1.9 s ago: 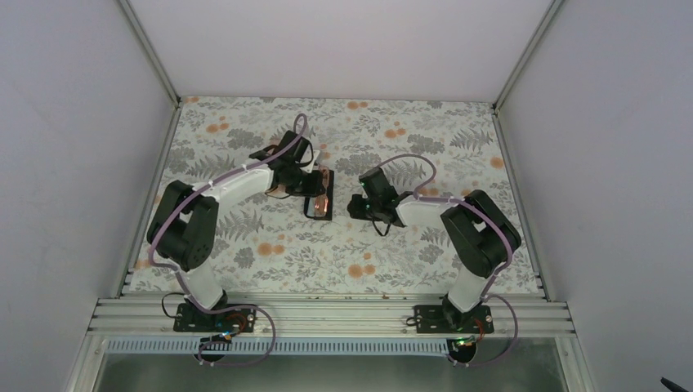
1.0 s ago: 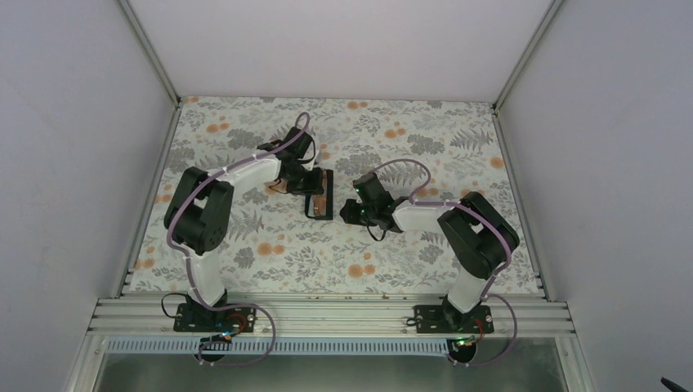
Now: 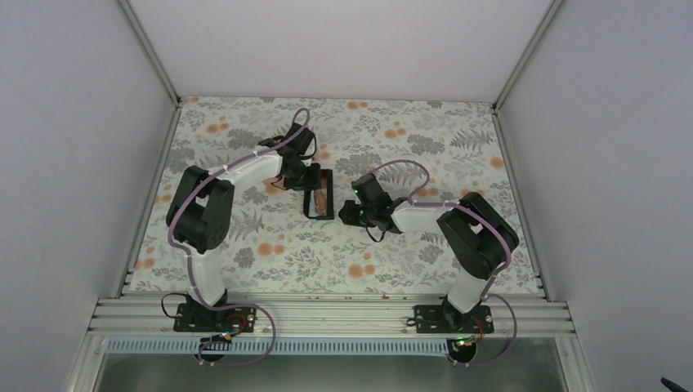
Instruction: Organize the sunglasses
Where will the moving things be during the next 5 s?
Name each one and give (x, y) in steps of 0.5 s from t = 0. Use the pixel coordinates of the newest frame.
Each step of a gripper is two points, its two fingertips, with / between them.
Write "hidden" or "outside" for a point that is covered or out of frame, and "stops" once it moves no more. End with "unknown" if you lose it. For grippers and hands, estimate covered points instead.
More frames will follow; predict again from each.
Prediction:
robot's left gripper: (312, 187)/(320, 186) (315, 189)/(319, 189) (317, 192)/(318, 192) (317, 199)/(318, 199) (320, 197)/(321, 197) (314, 189)/(322, 189) (293, 189)/(297, 189) (304, 196)/(312, 195) (312, 201)/(320, 200) (314, 201)/(323, 200) (309, 194)/(334, 196)
robot's right gripper: (339, 215)/(345, 215) (338, 215)/(344, 216) (338, 215)/(344, 215) (337, 215)/(343, 216) (337, 215)/(343, 216) (340, 214)/(346, 215) (338, 210)/(344, 210) (335, 209)/(341, 210) (334, 210)/(340, 211) (338, 209)/(344, 210) (354, 199)/(363, 200)

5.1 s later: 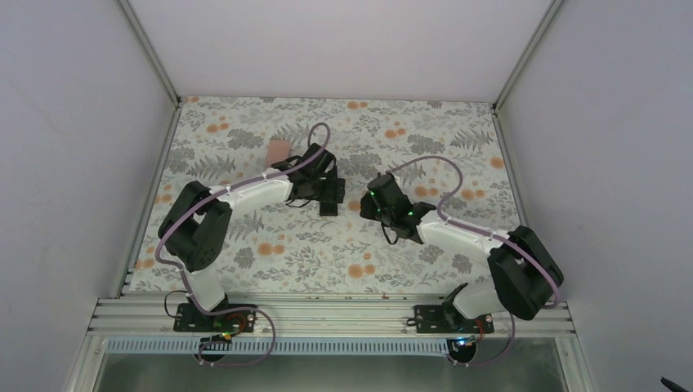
black sunglasses case: (328, 191) (329, 191) (327, 191) (309, 175) (302, 162) stops
robot's left gripper: (313, 190)/(343, 193) (317, 199)/(344, 201) (318, 200)/(337, 202) (302, 187)/(319, 188) (293, 169)/(313, 171) (296, 160)/(314, 162) (300, 161)/(311, 163) (296, 161)/(309, 163) (279, 140)/(307, 141) (220, 152)/(257, 152) (179, 179)/(217, 176)
robot's right gripper: (362, 201)/(372, 203) (373, 212)/(384, 215) (374, 212)/(383, 215) (374, 212)/(383, 215) (374, 214)/(383, 216) (373, 215)/(382, 217) (371, 215)/(380, 218) (369, 214)/(378, 216) (372, 203)/(387, 207) (404, 176)/(438, 183) (473, 175)/(508, 189)

